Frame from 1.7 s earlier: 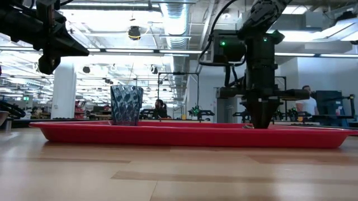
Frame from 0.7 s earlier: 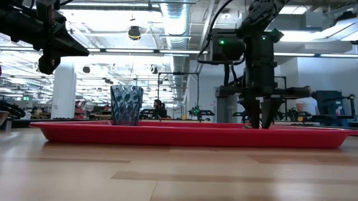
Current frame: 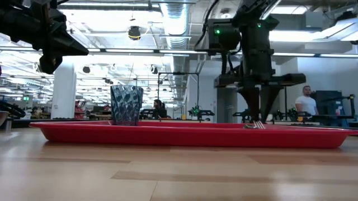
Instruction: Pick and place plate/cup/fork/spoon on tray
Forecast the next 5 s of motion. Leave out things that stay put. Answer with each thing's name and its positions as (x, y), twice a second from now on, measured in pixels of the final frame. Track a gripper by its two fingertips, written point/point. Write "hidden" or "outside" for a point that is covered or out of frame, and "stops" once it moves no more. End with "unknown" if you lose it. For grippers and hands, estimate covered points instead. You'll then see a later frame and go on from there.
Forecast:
robot's left gripper: (88, 53)/(88, 53) (84, 51)/(84, 51) (71, 56)/(71, 56) (78, 81)/(78, 81) (59, 84)/(59, 84) outside outside outside outside outside outside
robot's right gripper: (259, 122)/(267, 121) (222, 112)/(222, 112) (164, 73)/(164, 73) (194, 36)/(194, 37) (226, 60)/(226, 61) (217, 53)/(217, 54) stops

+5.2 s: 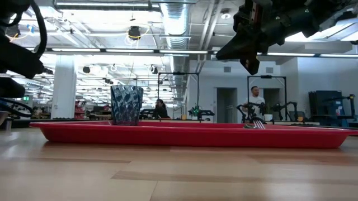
dark brown round plate: (2, 117) (33, 33) (96, 31) (166, 50) (179, 56) (173, 85) (174, 110) (174, 120) (181, 121) (182, 121) (184, 121)
robot's left gripper: outside outside (74, 50)/(74, 50) (116, 83)/(116, 83) (125, 92)/(125, 92) (113, 98)/(113, 98) (117, 115)/(117, 115) (120, 125)/(120, 125) (121, 125)/(121, 125) (121, 125)/(125, 123) (120, 125)/(124, 123)
robot's right gripper: (217, 55)/(217, 56) (217, 55)/(217, 56) (220, 44)/(220, 44) (219, 43)/(219, 44) (224, 52)/(224, 53) (252, 65)/(252, 65) (252, 55)/(252, 56) stops

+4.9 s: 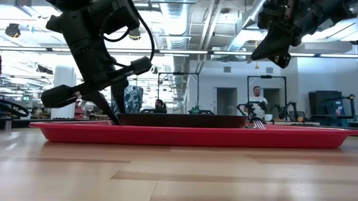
robot's left gripper: (120, 125)/(124, 123) (124, 118)/(128, 116) (116, 113)/(119, 112) (123, 73)/(123, 73) (122, 34)/(123, 34) (110, 38)/(110, 38) (107, 23)/(107, 23) (102, 26)/(102, 26) (95, 28)/(95, 28) (95, 44)/(95, 44) (98, 53)/(98, 53)
robot's right gripper: (252, 56)/(252, 57) (252, 56)/(252, 57) (252, 56)/(252, 56) (251, 56)/(251, 56) (246, 61)/(246, 61) (236, 32)/(236, 32) (244, 21)/(244, 21) (263, 26)/(263, 27) (277, 29)/(277, 29) (283, 36)/(283, 36) (282, 45)/(282, 45)

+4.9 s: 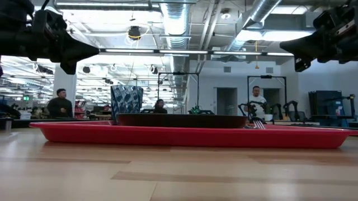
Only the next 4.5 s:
robot's right gripper: (282, 45)/(282, 45) (279, 54)/(279, 54) stops

